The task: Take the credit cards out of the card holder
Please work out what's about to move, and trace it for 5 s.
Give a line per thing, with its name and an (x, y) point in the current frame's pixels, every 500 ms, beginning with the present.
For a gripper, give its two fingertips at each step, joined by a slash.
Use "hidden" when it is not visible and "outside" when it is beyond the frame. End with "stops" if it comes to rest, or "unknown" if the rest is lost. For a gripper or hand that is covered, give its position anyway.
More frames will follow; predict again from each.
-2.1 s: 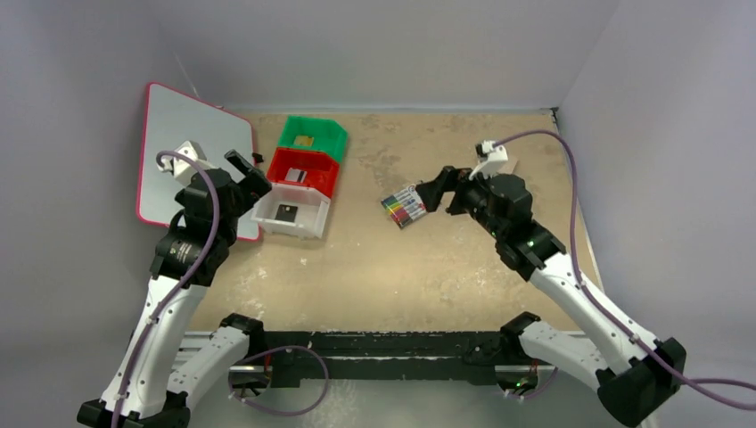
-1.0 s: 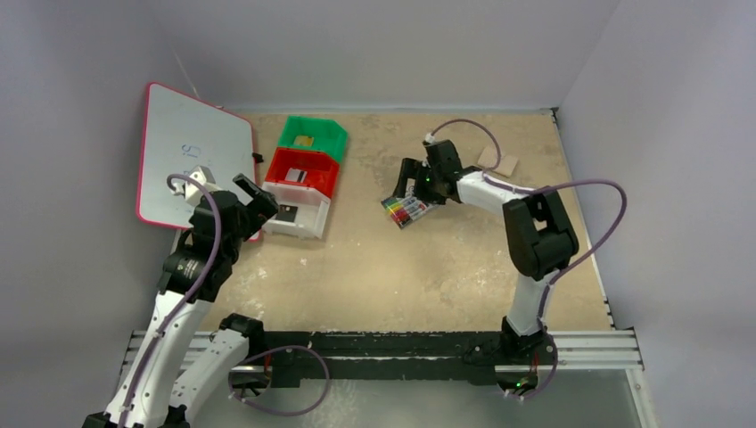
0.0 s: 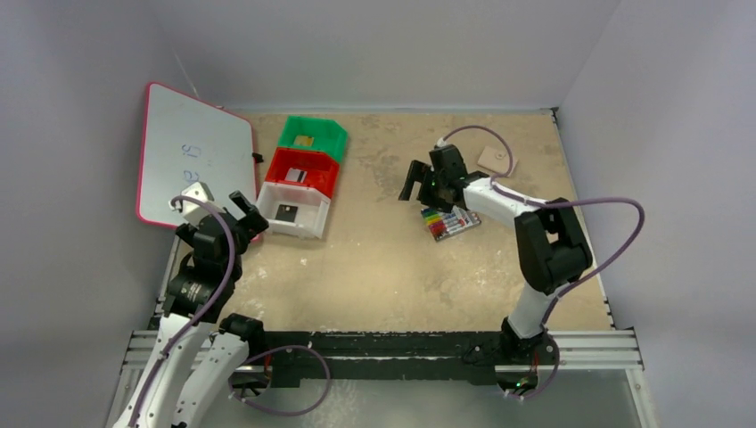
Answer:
pack of coloured markers: (450, 220) (484, 230) (502, 236) (519, 241) (535, 246) (535, 246) hidden (535, 246) stops
robot's left gripper: (222, 228)/(254, 207) (220, 229)/(253, 209) (220, 230)/(253, 210) (218, 230)/(252, 211) (214, 233)/(248, 213) (213, 234)/(246, 213) (214, 232)/(247, 212) (270, 156)/(300, 142) (298, 149)/(321, 133) (299, 154)/(317, 136) (306, 163)/(320, 148)
robot's right gripper: (401, 192)/(428, 201) (452, 205)/(478, 223) (463, 194)/(489, 210) (472, 224)/(500, 241) (488, 212)/(515, 232) (426, 158)/(456, 164) (367, 138)/(397, 139) (393, 176)/(425, 180) (433, 173)/(467, 181) (447, 187)/(482, 196) (450, 189)/(485, 197)

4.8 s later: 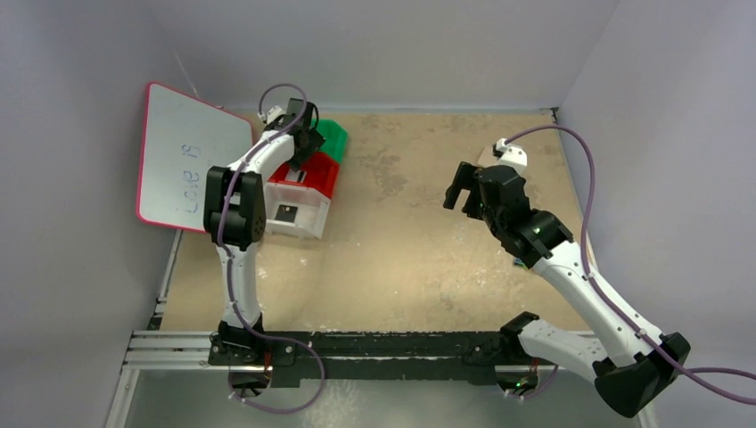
joined white, red and green bins: (302, 177) (318, 181) (339, 184) (365, 191) (386, 205) (387, 208) (387, 208) (387, 208) (389, 201) stops
robot's left gripper: (302, 163)/(316, 147) (321, 164)/(337, 151) (359, 177)/(377, 171) (382, 190)/(400, 188) (404, 222)/(421, 227) (394, 188)/(418, 190) (310, 237)/(338, 226) (310, 223)/(336, 210) (322, 202)/(348, 192) (318, 189)/(344, 179) (302, 181)/(330, 169)
robot's right gripper: (450, 188)/(485, 197) (450, 191)/(485, 199) (461, 191)/(497, 203) (495, 191)/(529, 210) (494, 192)/(527, 210) (459, 194)/(489, 203) (442, 189)/(470, 193) (435, 198)/(459, 202) (431, 201)/(453, 207) (449, 174)/(477, 183) (511, 110)/(540, 125)

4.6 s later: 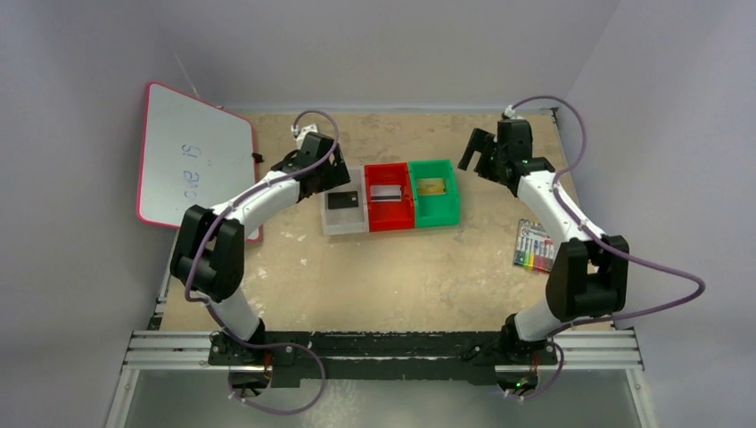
beige card holder: hidden hidden hidden (488, 214) (468, 239) (450, 251) (436, 253) (430, 253) (386, 281) stops
robot's left gripper: (316, 187)/(343, 177) (298, 191)/(326, 178) (297, 218)/(323, 204) (301, 226)/(326, 212) (296, 233)/(321, 219) (289, 244)/(314, 232) (275, 237)/(303, 226) (273, 237)/(301, 225) (295, 241)/(318, 231) (337, 271)/(357, 263) (345, 280)/(366, 272)
robot's right gripper: (463, 159)/(493, 170) (507, 119)/(534, 132) (496, 144)/(518, 149) (481, 198)/(501, 205) (463, 237)/(483, 249) (439, 243)/(458, 249) (432, 245)/(458, 253) (427, 243)/(443, 245) (381, 273)/(397, 272) stops

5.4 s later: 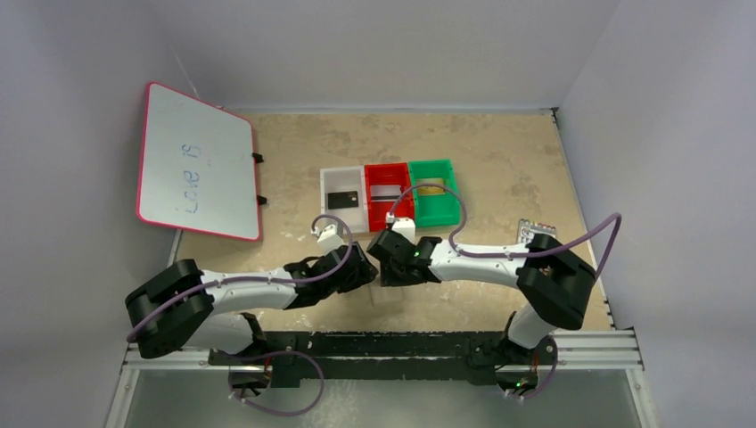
robot's left gripper: (361, 277)/(376, 270) (366, 278)/(373, 275) (370, 276)/(371, 275) (369, 275)/(371, 275) (369, 276)/(370, 275) (367, 277)/(368, 276) (364, 278)/(366, 277) (364, 278)/(366, 277) (361, 279)/(365, 277) (331, 266)/(348, 256) (324, 268)/(341, 258)
robot's right gripper: (382, 279)/(395, 278) (382, 276)/(384, 276) (392, 277)/(394, 278) (415, 274)/(427, 278) (393, 265)/(415, 268) (391, 276)/(412, 276) (409, 278)/(414, 278) (397, 274)/(404, 275) (398, 275)/(398, 275) (387, 257)/(387, 257) (407, 257)/(407, 257)

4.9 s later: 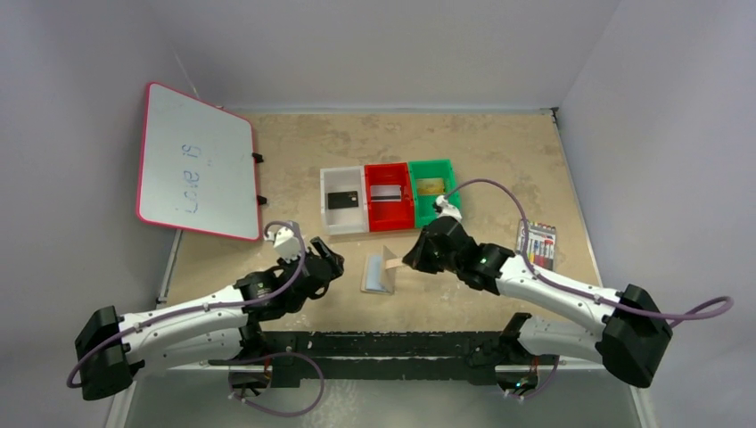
beige card holder: (379, 271) (393, 275) (393, 275) (394, 275) (395, 275) (395, 275) (395, 275) (399, 275) (405, 272) (414, 278) (417, 278)
robot's left gripper: (323, 268)/(341, 258) (361, 270)/(379, 264) (404, 266)/(416, 265) (409, 270)/(416, 269) (408, 270)/(413, 269) (397, 263)/(408, 260) (376, 272)/(390, 268) (382, 271)/(396, 267) (394, 267)/(407, 262) (401, 270)/(415, 267) (407, 270)/(420, 267)
robot's right gripper: (404, 257)/(404, 257) (435, 277)/(435, 277) (434, 267)/(435, 268) (430, 253)/(444, 263) (419, 267)/(419, 267) (418, 277)/(419, 277) (415, 274)/(416, 274) (412, 274)/(414, 274) (408, 273)/(410, 273) (413, 271)/(416, 272) (413, 273)/(422, 277)

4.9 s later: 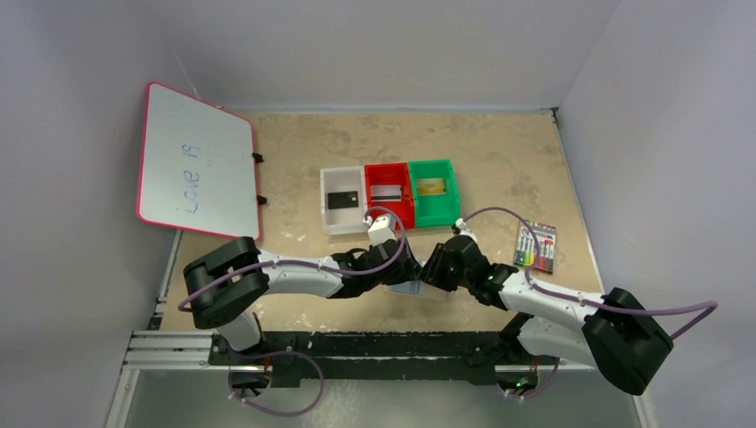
beige card holder: (417, 278) (415, 277) (411, 278) (403, 282) (401, 285) (400, 284) (407, 288) (418, 294) stops
robot's left gripper: (408, 272)/(421, 269) (399, 269)/(412, 266) (384, 267)/(397, 263) (385, 273)/(397, 269) (385, 275)/(398, 271) (396, 276)/(408, 271) (406, 279)/(418, 274) (425, 286)/(436, 282) (438, 292)/(449, 288) (433, 287)/(446, 285) (397, 269)/(411, 266)
robot's right gripper: (414, 274)/(421, 277) (411, 274)/(418, 276) (406, 275)/(406, 275) (399, 282)/(399, 282) (400, 283)/(400, 283) (399, 281)/(405, 284) (421, 271)/(432, 276) (454, 252)/(465, 263) (460, 254)/(472, 267) (458, 253)/(470, 264) (421, 267)/(427, 270)

